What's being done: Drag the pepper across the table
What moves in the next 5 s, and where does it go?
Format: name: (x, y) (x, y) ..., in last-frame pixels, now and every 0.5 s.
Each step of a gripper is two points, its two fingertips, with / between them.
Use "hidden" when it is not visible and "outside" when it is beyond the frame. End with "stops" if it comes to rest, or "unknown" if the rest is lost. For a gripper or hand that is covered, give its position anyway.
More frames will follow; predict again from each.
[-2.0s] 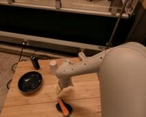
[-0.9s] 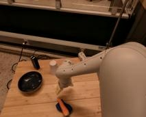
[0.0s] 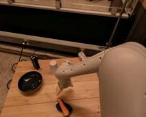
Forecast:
orange toy pepper: (64, 108) (64, 108) (64, 108) (64, 108) (64, 107) (64, 107) (58, 111) (54, 113) (58, 112) (56, 112) (57, 112)
blue sponge: (64, 107) (64, 107) (64, 107) (65, 106) (66, 105) (67, 104) (67, 101) (66, 105) stops
robot's right gripper: (56, 94)/(69, 85) (50, 106)/(63, 94) (54, 105)/(60, 100) (57, 101)/(58, 100) (58, 97)/(59, 96) (58, 101)/(62, 97) (56, 101)/(66, 92) (55, 98)/(67, 87) (59, 95)/(72, 86) (50, 101)/(65, 91) (42, 113)/(55, 98)

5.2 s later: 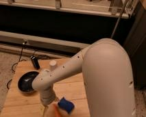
orange toy pepper: (57, 112) (57, 112) (56, 113) (55, 114) (54, 114) (55, 114) (56, 113) (55, 110) (53, 106) (51, 102) (51, 99)
robot's right gripper: (43, 116)/(56, 102) outside/(59, 105) outside/(58, 109) outside/(56, 113) outside/(58, 112) outside/(57, 110) (51, 115)/(56, 110) (52, 110)/(53, 109) (47, 103)/(48, 102) (46, 98)/(46, 97) (47, 94)/(48, 93)

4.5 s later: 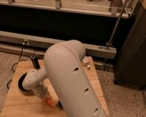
orange toy pepper: (51, 102) (51, 99) (53, 97) (55, 94) (57, 92) (59, 90) (62, 87) (65, 84) (68, 82) (71, 79) (74, 77)
blue sponge: (66, 105) (66, 105) (67, 104) (69, 103) (70, 102) (71, 101) (72, 100) (72, 99) stops
robot's right gripper: (46, 98)/(46, 97) (47, 94)/(48, 93) (50, 93)/(50, 92) (50, 91)/(51, 90) (51, 87)/(52, 87) (53, 85)/(54, 84) (56, 83)/(57, 82) (59, 80)/(60, 79) (62, 78)/(63, 77) (65, 76)/(66, 75) (68, 73)/(68, 72)

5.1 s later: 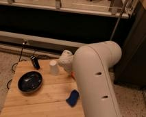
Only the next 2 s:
orange toy pepper: (75, 76) hidden hidden hidden (85, 81)
robot's right gripper: (69, 72)/(69, 72) (72, 71)/(73, 70) (76, 70)/(76, 69) (78, 70)/(78, 70) (80, 76)/(81, 76)

